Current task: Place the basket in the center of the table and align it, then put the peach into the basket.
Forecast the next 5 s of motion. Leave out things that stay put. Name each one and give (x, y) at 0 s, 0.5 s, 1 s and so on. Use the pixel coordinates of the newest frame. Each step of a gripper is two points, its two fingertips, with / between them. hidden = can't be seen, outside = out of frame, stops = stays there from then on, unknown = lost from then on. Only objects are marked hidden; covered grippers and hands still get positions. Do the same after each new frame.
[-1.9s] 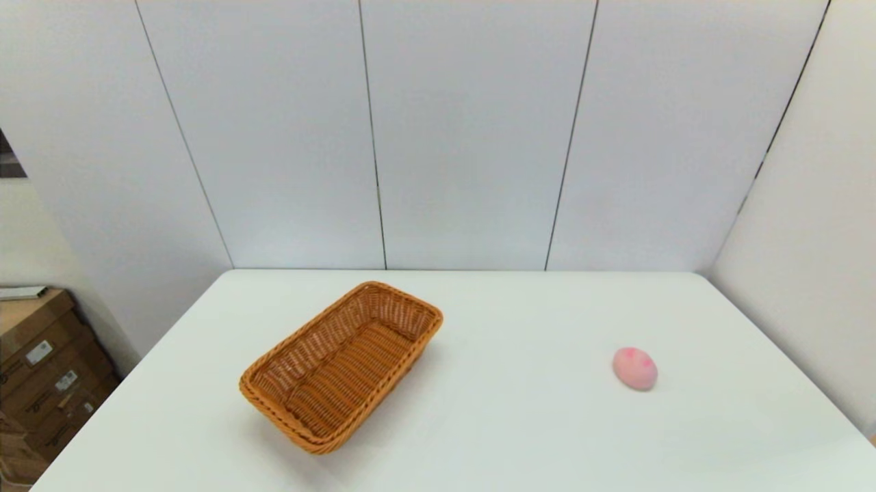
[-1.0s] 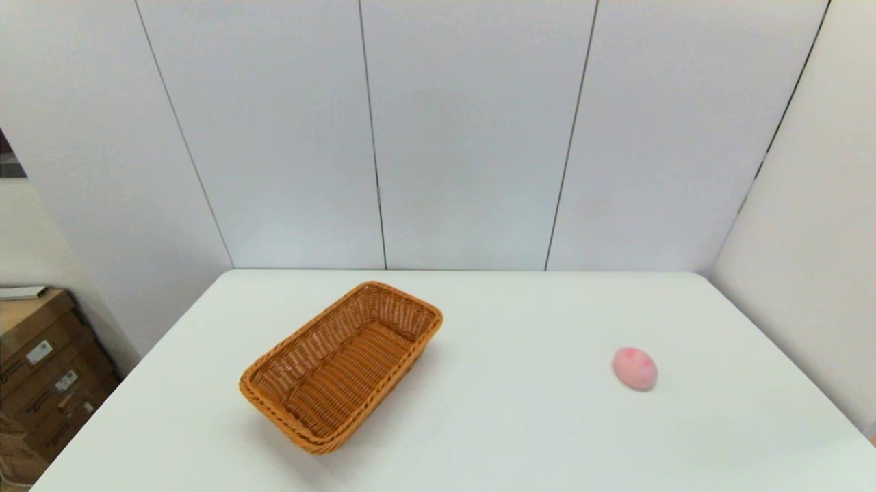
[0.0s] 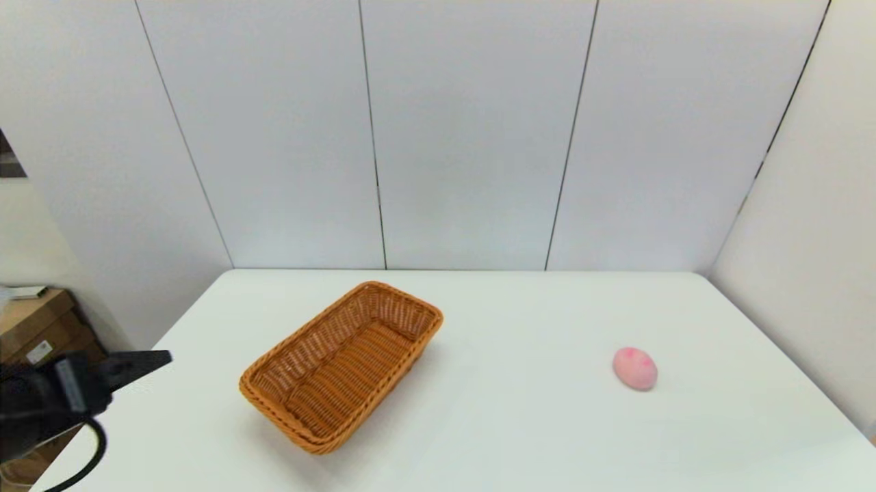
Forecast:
brown wicker basket: (342, 366) (342, 366) (342, 366) (342, 366) (342, 366) (351, 359) (359, 359) (420, 348) (451, 368) (474, 391) (482, 404)
robot's left gripper: (83, 408)/(169, 362) (223, 447)/(293, 382) (241, 466)/(307, 404) (265, 450)/(321, 392) (272, 446)/(318, 401) (293, 426)/(300, 419) (294, 414)/(302, 408) (330, 381)/(338, 376) (360, 390)/(367, 387) (381, 399)/(388, 397) (384, 409)/(391, 407)

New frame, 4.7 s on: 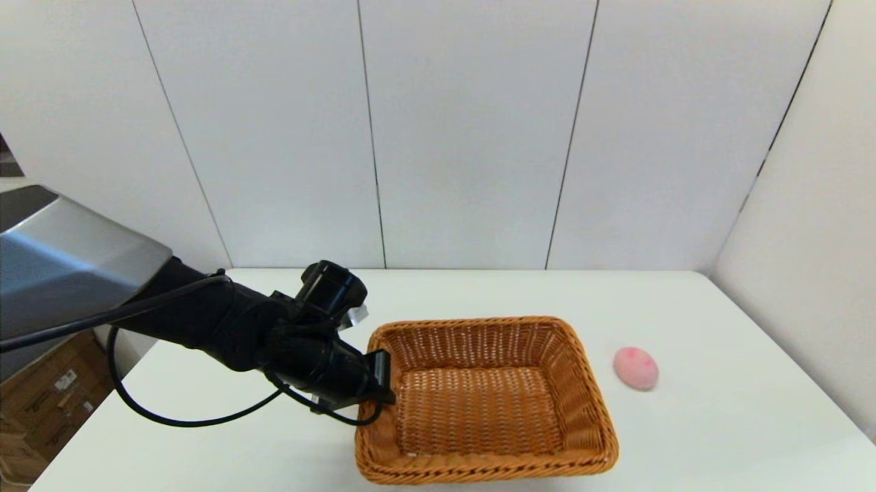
robot's left gripper: (384, 405)/(391, 403) (384, 411)/(391, 409) (382, 414)/(389, 413) (382, 415)/(390, 413) (371, 419)/(403, 411) (357, 379)/(405, 368) (233, 317)/(297, 314) outside/(36, 393) outside outside outside

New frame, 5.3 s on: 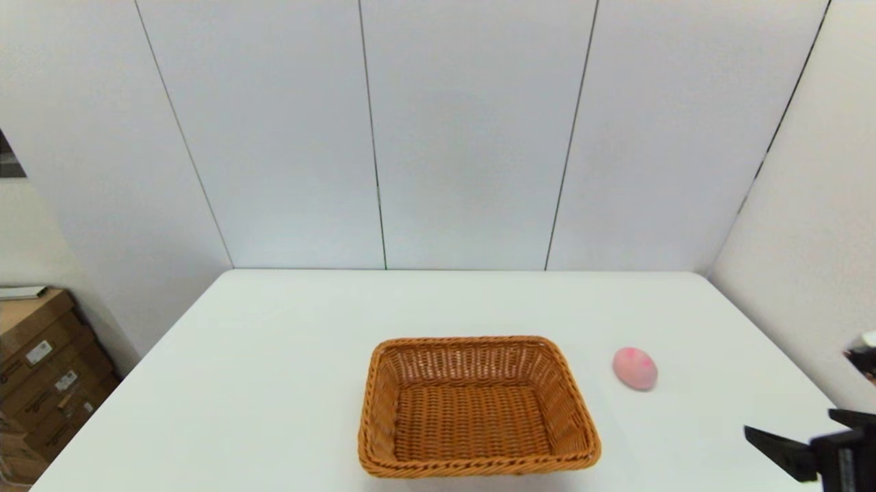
pink peach: (635, 368) (635, 368) (635, 368) (636, 368) (637, 369) (638, 365) (628, 324) (559, 315) (488, 374) (479, 388) (484, 410)
robot's right gripper: (755, 439)/(838, 425) (631, 355)/(692, 351) (620, 372)/(678, 368) (623, 371)/(681, 369) (633, 374)/(668, 373) (651, 379)/(653, 379) (648, 320)/(650, 320) (570, 316)/(571, 315) (497, 381)/(499, 380) (478, 395)/(492, 384) (462, 372)/(504, 348)

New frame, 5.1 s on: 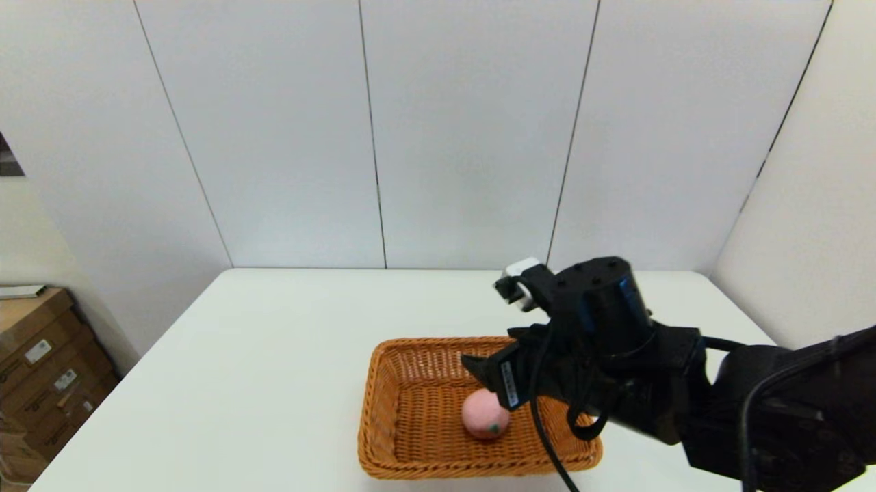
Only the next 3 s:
robot's right gripper: (467, 358)/(511, 335) (590, 271)/(656, 253) (832, 321)/outside outside outside outside outside

